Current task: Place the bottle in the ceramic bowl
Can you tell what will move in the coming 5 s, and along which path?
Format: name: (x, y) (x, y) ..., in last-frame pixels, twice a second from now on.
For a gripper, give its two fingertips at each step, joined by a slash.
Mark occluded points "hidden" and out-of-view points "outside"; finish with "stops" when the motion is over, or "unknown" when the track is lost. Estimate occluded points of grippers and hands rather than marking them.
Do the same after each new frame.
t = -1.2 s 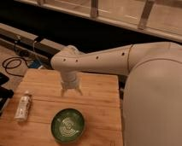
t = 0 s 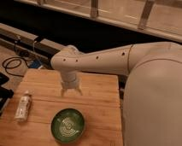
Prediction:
robot's right gripper: (64, 96)/(82, 94) (64, 96)/(82, 94) (64, 96)/(82, 94) (53, 92)/(71, 89) (40, 92)/(57, 87) (42, 92)/(59, 87) (33, 95)/(50, 89) (17, 101)/(35, 94) (16, 102)/(34, 95) (12, 107)/(30, 99) (12, 108)/(30, 100)

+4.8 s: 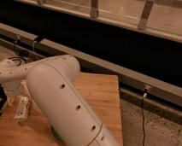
white plastic bottle: (23, 107) (23, 107) (24, 107) (24, 106) (26, 99) (38, 90) (50, 94) (54, 95) (61, 101) (63, 112) (64, 121)
robot's right gripper: (12, 106)/(30, 99) (16, 108)/(33, 101) (19, 111)/(34, 104) (24, 108)/(27, 106) (26, 100)/(27, 99) (36, 88)/(38, 88) (50, 93)/(52, 93) (52, 95)/(53, 94) (59, 97)/(60, 97) (62, 107)/(63, 107) (63, 116)/(64, 116)

